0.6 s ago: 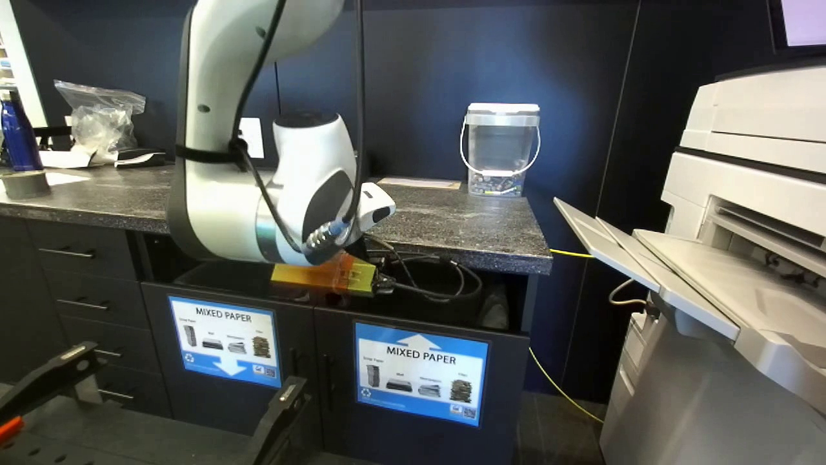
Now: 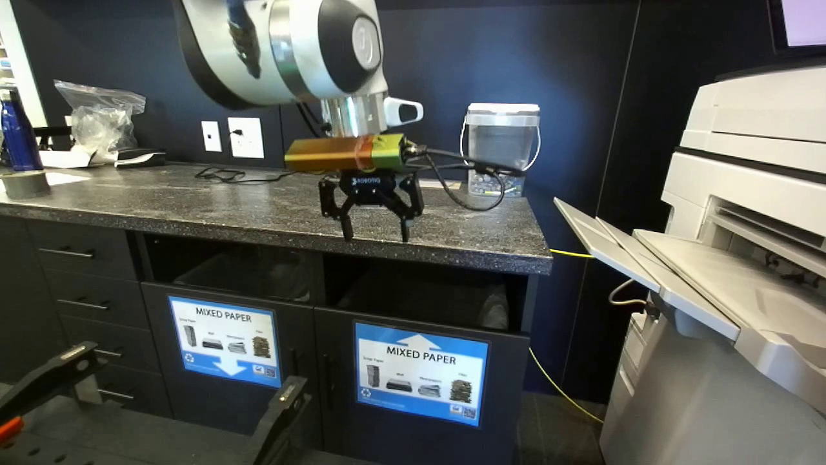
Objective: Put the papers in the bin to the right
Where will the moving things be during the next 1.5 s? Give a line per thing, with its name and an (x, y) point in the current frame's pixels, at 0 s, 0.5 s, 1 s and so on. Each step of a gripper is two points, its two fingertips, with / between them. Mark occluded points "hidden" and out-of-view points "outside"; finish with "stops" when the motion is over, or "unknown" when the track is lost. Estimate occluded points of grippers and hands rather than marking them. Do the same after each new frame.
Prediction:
gripper: (404, 240)/(351, 240) (409, 141)/(347, 152) (271, 19)/(197, 25) outside

